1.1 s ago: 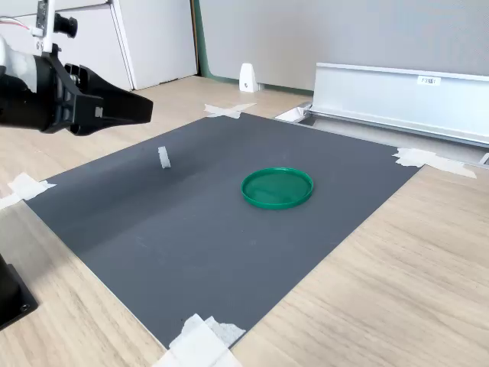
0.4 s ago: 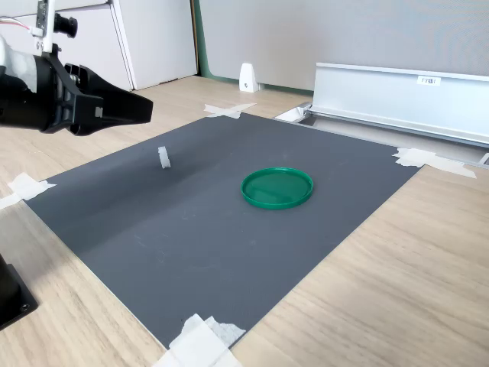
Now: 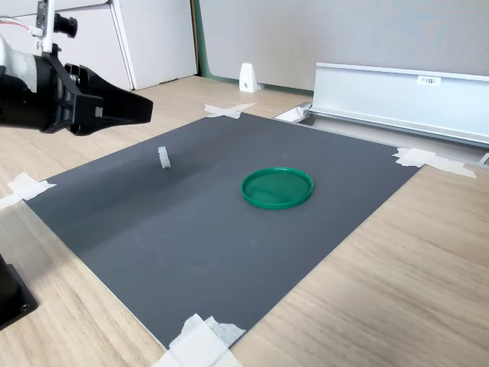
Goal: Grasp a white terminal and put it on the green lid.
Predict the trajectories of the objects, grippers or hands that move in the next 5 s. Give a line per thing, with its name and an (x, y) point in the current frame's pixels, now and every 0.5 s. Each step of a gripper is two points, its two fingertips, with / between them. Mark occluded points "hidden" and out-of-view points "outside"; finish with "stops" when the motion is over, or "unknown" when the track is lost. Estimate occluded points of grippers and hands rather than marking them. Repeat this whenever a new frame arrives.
white terminal block: (164, 158) (164, 158) (164, 158) (164, 158) (164, 158) (164, 158) (164, 158) (164, 158) (164, 158) (169, 147) (178, 129)
gripper: (143, 106)/(143, 106) (143, 104)/(143, 104) (145, 75)/(145, 75) (168, 66)/(168, 66) (202, 106)/(203, 106) (136, 121)/(175, 111) (131, 127)/(174, 119) (137, 146)/(177, 138) (139, 155)/(177, 147) (154, 155)/(169, 152) (156, 142)/(163, 142)

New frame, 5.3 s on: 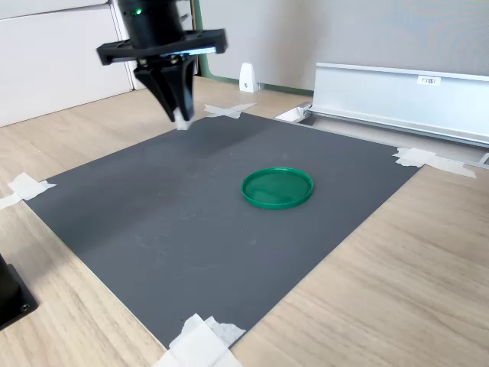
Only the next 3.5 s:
white terminal block: (183, 118) (221, 143) (259, 168) (274, 179) stops
gripper: (174, 113)/(181, 113) (265, 147)/(273, 147) (274, 173)/(281, 175) (265, 168)/(287, 175) (256, 166)/(292, 178) (237, 34)/(242, 33) (148, 1)/(148, 1) (135, 61)/(135, 61)

